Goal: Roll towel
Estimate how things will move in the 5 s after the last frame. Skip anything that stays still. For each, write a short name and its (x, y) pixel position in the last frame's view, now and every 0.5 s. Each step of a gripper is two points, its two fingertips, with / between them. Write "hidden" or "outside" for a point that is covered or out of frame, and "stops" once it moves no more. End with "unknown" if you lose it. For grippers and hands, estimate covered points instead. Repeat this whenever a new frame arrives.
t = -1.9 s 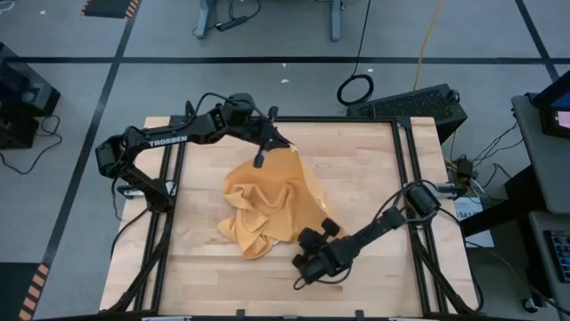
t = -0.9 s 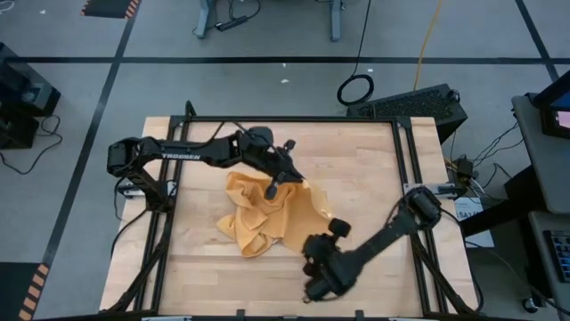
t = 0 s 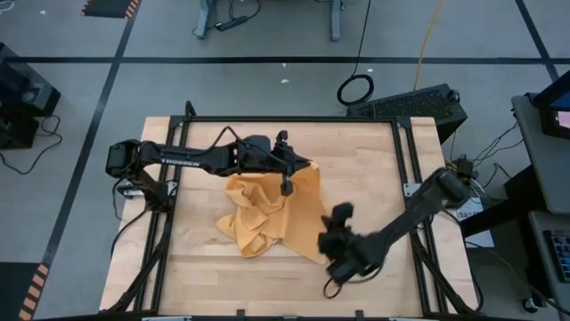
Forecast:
orange towel: (280, 211) (283, 210) (284, 211) (288, 214) (291, 215) (295, 218) (294, 221) stops
robot's left gripper: (312, 163)/(312, 163) (318, 161)/(318, 162) (320, 165)/(321, 165) (320, 189)/(320, 190) (325, 205)/(325, 206) (328, 214)/(328, 215) (327, 220)/(327, 221) (327, 224)/(327, 224) (325, 228)/(325, 229) (325, 228)/(325, 228) (319, 229)/(317, 239)
robot's right gripper: (323, 215)/(323, 215) (326, 213)/(326, 213) (325, 193)/(325, 193) (338, 186)/(338, 186) (351, 182)/(351, 182) (354, 196)/(354, 196) (341, 229)/(342, 220) (325, 235)/(326, 226) (326, 230)/(327, 225) (325, 225)/(326, 223) (328, 234)/(328, 234)

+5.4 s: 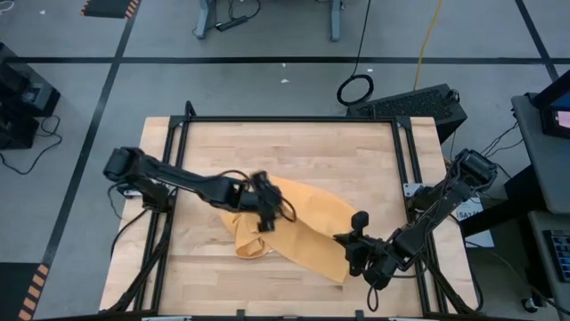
robot's left gripper: (277, 191)/(279, 208) (248, 167)/(250, 176) (253, 170)/(253, 177) (247, 170)/(248, 175) (250, 183)/(251, 191) (249, 176)/(249, 176) (262, 143)/(262, 143) (252, 191)/(253, 195) (238, 218)/(246, 227) (244, 226)/(254, 235) (246, 224)/(247, 225)
robot's right gripper: (334, 237)/(334, 237) (335, 238)/(335, 238) (335, 239)/(335, 239) (336, 239)/(336, 239) (336, 239)/(336, 239) (341, 229)/(341, 229) (344, 209)/(344, 209) (348, 213)/(348, 213) stops

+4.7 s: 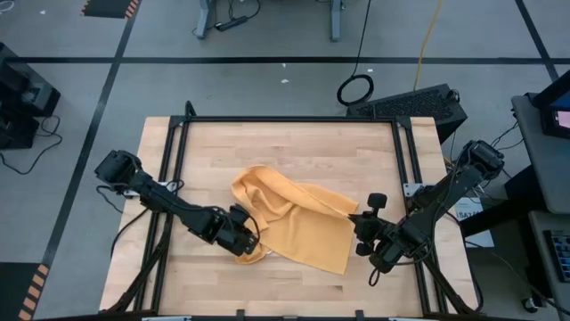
orange towel: (289, 218) (288, 218) (284, 215) (281, 206) (280, 205) (282, 205) (299, 196) (314, 167) (282, 182) (283, 191) (291, 195)
robot's left gripper: (246, 227)/(252, 233) (232, 212)/(232, 212) (205, 166)/(205, 166) (198, 140)/(198, 140) (179, 102)/(179, 102) (233, 124)/(233, 124) (265, 100)/(265, 100) (229, 95)/(229, 95) (194, 139)/(194, 139) (205, 136)/(205, 136) (212, 143)/(212, 143)
robot's right gripper: (349, 215)/(349, 215) (351, 216)/(351, 216) (364, 222)/(364, 222) (379, 219)/(379, 219) (378, 213)/(378, 213) (379, 203)/(379, 203) (375, 166)/(375, 166) (396, 122)/(396, 122) (381, 144)/(381, 144) (375, 145)/(375, 145) (367, 149)/(367, 149)

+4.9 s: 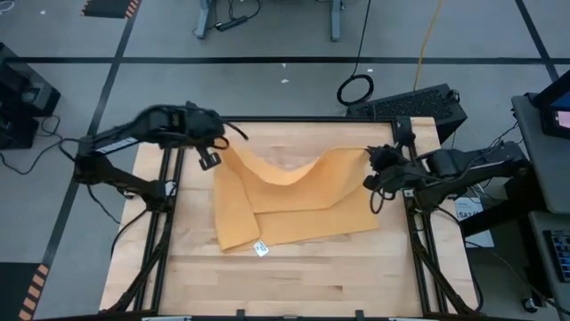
orange towel: (291, 197) (288, 187) (289, 186) (289, 193) (289, 193) (289, 193) (289, 193) (290, 195) (291, 204) (289, 216) (289, 220)
robot's left gripper: (212, 137)/(212, 137) (195, 113)/(195, 113) (194, 115)/(195, 115) (203, 146)/(203, 146) (205, 163)/(209, 172) (246, 205)/(248, 219) (257, 219)/(259, 229) (257, 220)/(257, 222) (259, 233)/(259, 234) (251, 244)/(254, 253) (251, 244)/(256, 257)
robot's right gripper: (368, 147)/(368, 147) (366, 131)/(366, 131) (369, 129)/(369, 129) (364, 145)/(364, 145) (362, 150)/(362, 150) (360, 154)/(360, 154) (359, 156)/(359, 156) (359, 157)/(359, 157) (363, 167)/(363, 167) (362, 174)/(362, 174) (363, 174)/(363, 174)

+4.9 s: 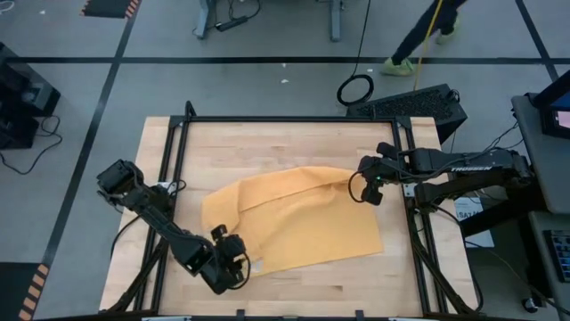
orange towel: (289, 220) (289, 220) (289, 220) (288, 222) (288, 224) (288, 225) (288, 225) (289, 224) (295, 223) (302, 221) (302, 218)
robot's left gripper: (244, 246)/(248, 258) (257, 248)/(260, 260) (261, 253)/(261, 254) (232, 254)/(232, 254) (194, 266)/(196, 270) (184, 270)/(191, 286) (209, 238)/(218, 252) (207, 231)/(212, 241) (210, 211)/(210, 211) (220, 148)/(220, 148) (219, 130)/(222, 139)
robot's right gripper: (363, 174)/(363, 174) (363, 174)/(363, 174) (363, 174)/(363, 174) (364, 174)/(364, 174) (370, 171)/(370, 171) (370, 174)/(370, 174) (371, 174)/(371, 174) (372, 174)/(372, 174) (382, 178)/(382, 178) (386, 153)/(386, 153) (380, 155)/(380, 155)

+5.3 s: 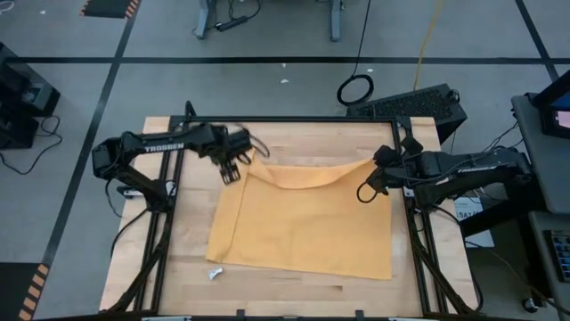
robot's left gripper: (225, 157)/(229, 169) (227, 227)/(233, 240) (217, 243)/(222, 257) (222, 255)/(223, 256) (193, 265)/(197, 268) (227, 242)/(234, 256) (220, 247)/(220, 248) (182, 243)/(183, 244) (226, 192)/(227, 193) (250, 146)/(257, 154) (254, 153)/(264, 162)

